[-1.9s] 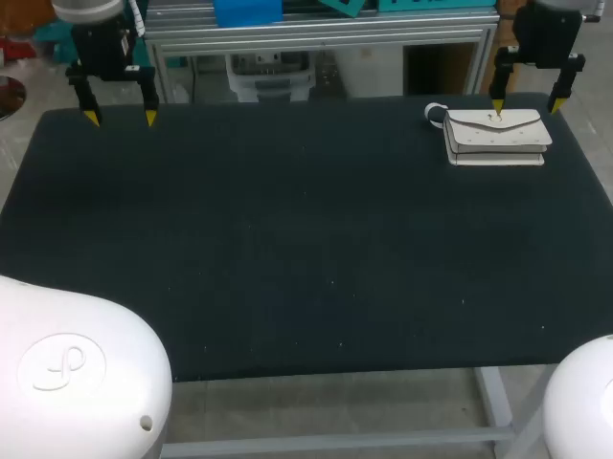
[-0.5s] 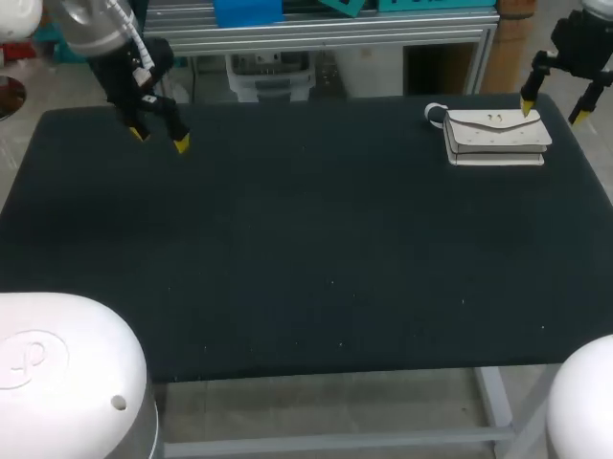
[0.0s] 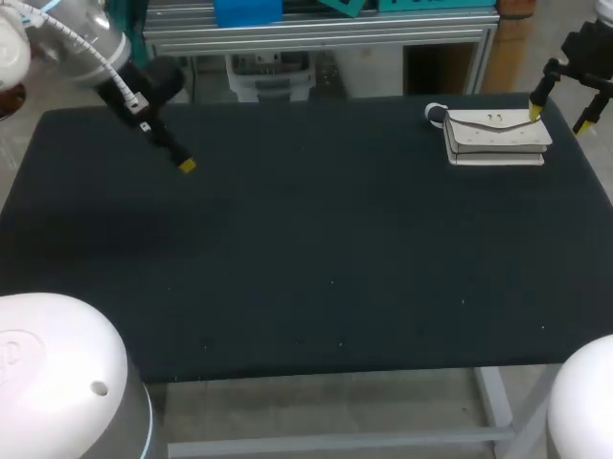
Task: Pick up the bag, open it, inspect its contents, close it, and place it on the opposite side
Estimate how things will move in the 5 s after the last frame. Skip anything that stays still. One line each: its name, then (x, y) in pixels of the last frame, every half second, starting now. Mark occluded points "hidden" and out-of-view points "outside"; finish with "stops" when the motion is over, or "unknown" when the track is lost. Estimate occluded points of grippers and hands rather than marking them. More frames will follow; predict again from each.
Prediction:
white handbag: (496, 137) (496, 137) (496, 137) (496, 137) (489, 140) (470, 149) (451, 158) (447, 166) (429, 179) (393, 203) (365, 221)
robot's left gripper: (177, 150) (202, 163) (207, 173) (208, 174) (209, 174) (205, 168) (209, 185) stops
robot's right gripper: (557, 123) (560, 126) (562, 122) (546, 126) (536, 130) (522, 137) (499, 150) (495, 162) (483, 169) (447, 194) (415, 221)

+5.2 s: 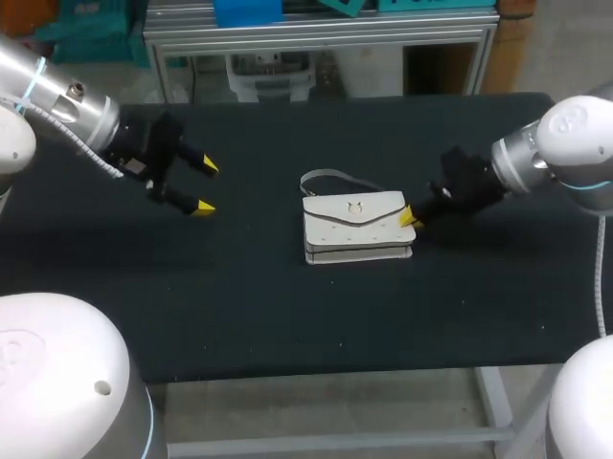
white handbag: (357, 223) (341, 229) (320, 228) (311, 229) stops
robot's left gripper: (208, 187) (208, 187) (208, 187) (208, 187) (208, 187) (208, 187) (208, 187) (219, 192) (234, 197) (239, 198) (245, 198)
robot's right gripper: (408, 222) (393, 223) (373, 220) (363, 224) (363, 221) (397, 200) (410, 197) (396, 192) (396, 204) (386, 215) (363, 228)

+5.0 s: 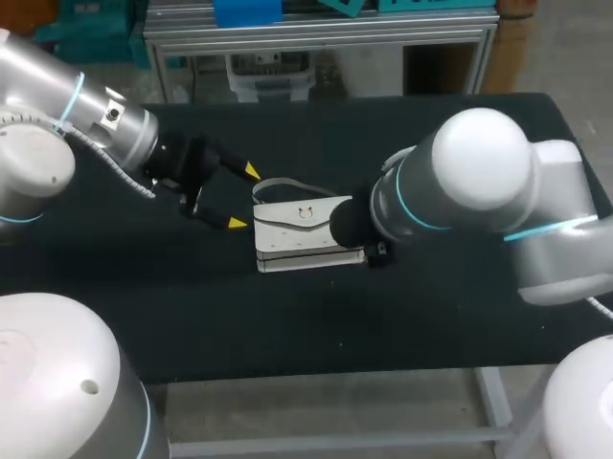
robot's left gripper: (245, 198) (253, 205) (258, 208) (258, 211) (262, 214) (266, 209) (272, 220) (278, 227) (282, 217) (281, 202) (271, 191)
robot's right gripper: (363, 228) (357, 235) (353, 223) (346, 223) (345, 233) (343, 240) stops

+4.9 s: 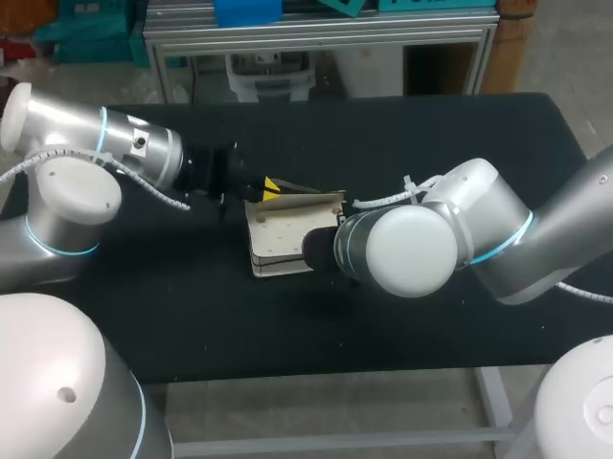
white handbag: (303, 230) (303, 231) (303, 231) (303, 230) (303, 229) (302, 225) (298, 215) (300, 208) (302, 205) (307, 203) (311, 202)
robot's left gripper: (272, 191) (271, 197) (277, 203) (280, 196) (284, 192) (285, 189) (284, 171) (288, 159) (288, 154) (291, 150) (293, 149)
robot's right gripper: (341, 241) (341, 241) (341, 241) (341, 241) (341, 241) (341, 240) (336, 230) (348, 216) (356, 199) (351, 178) (347, 176)

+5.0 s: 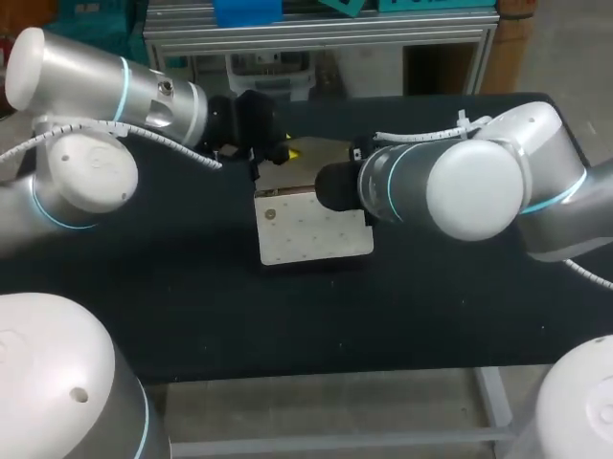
robot's right gripper: (347, 176) (342, 189) (341, 185) (339, 176) (335, 188) (334, 190) (331, 187) (329, 199) stops

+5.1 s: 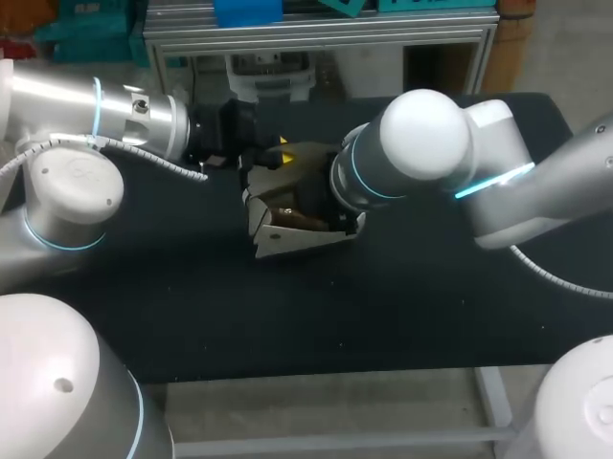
white handbag: (303, 199) (304, 201) (304, 204) (308, 209) (313, 214) (318, 216) (320, 220) (320, 224) stops
robot's left gripper: (289, 153) (289, 152) (291, 153) (295, 164) (301, 169) (302, 167) (307, 177) (305, 187) stops
robot's right gripper: (327, 200) (327, 194) (328, 184) (342, 183) (355, 200) (355, 212) (354, 231) (357, 251) (359, 252) (354, 249) (352, 248)

